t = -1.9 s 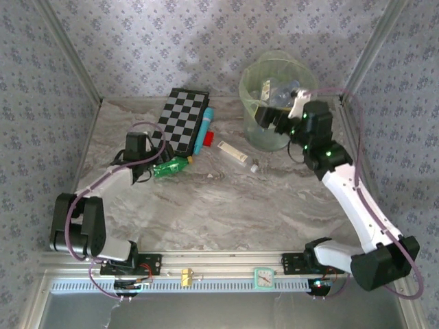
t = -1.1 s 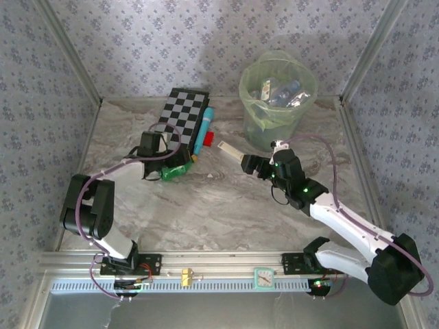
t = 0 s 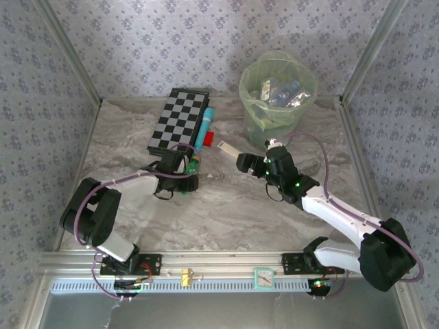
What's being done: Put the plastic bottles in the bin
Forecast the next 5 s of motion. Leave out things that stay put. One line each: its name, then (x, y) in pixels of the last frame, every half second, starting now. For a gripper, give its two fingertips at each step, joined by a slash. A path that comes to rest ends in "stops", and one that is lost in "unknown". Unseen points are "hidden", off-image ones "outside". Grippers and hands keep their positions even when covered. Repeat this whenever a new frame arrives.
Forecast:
green plastic bottle: (190, 174) (195, 170) (206, 161) (214, 162) (215, 163) (230, 155) (264, 120) (278, 86) (268, 81) (262, 78) (261, 77)
robot's left gripper: (179, 184)/(195, 184) (187, 181)/(198, 182) (197, 172)/(208, 175) (205, 174)/(215, 178) (202, 173)/(217, 179) (188, 168)/(210, 172) (169, 173)/(190, 169) (170, 178)/(192, 174) (167, 179)/(188, 174) stops
robot's right gripper: (240, 158)/(261, 162) (233, 159)/(253, 164) (213, 157)/(227, 162) (205, 156)/(214, 160) (205, 156)/(211, 159) (221, 151)/(231, 153) (268, 112)/(281, 114) (277, 56)/(291, 59) (258, 69)/(269, 74) (268, 58)/(285, 66) (261, 70)/(278, 74)

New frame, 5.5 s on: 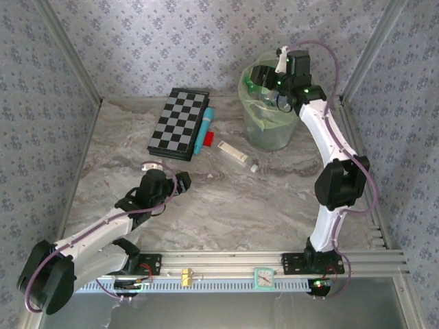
clear bottle with cream label: (237, 156) (237, 156) (237, 156) (237, 156) (237, 156) (236, 156) (235, 152) (239, 126) (243, 101) (268, 74) (283, 67)
robot's left gripper: (165, 181)/(186, 175) (165, 181)/(185, 175) (153, 180)/(174, 172) (144, 176)/(164, 165) (148, 177)/(167, 165) (146, 180)/(164, 168) stops
robot's right gripper: (254, 73)/(269, 76) (258, 69)/(273, 73) (256, 88)/(277, 88) (233, 157)/(252, 151) (223, 159)/(239, 146) (226, 162)/(238, 146) (226, 164)/(235, 152) (222, 162)/(229, 154) (224, 113)/(233, 108) (272, 67)/(282, 69) (283, 66)/(290, 72)

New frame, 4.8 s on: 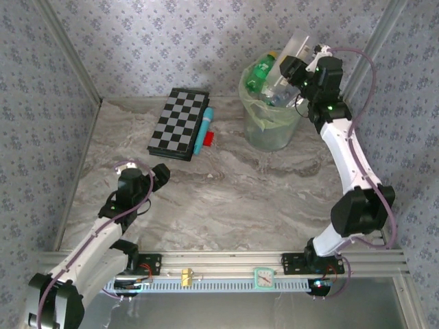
clear bottle with cream label: (286, 63) (278, 72) (274, 76) (271, 78) stops
robot's left gripper: (146, 180)/(164, 168) (146, 180)/(164, 168) (146, 180)/(163, 168) (146, 181)/(163, 169) (145, 181)/(163, 168) (145, 181)/(162, 169) (142, 175)/(160, 163) (125, 171)/(146, 158) (112, 166)/(135, 155) (117, 161)/(141, 157) (117, 163)/(141, 159)
robot's right gripper: (285, 60)/(294, 65) (280, 67)/(287, 74) (276, 73)/(288, 84) (287, 60)/(302, 69) (263, 56)/(275, 63) (268, 64)/(280, 71) (283, 60)/(300, 67) (298, 132)/(324, 139) (291, 164)/(315, 166) (294, 156)/(318, 157) (294, 156)/(317, 157)

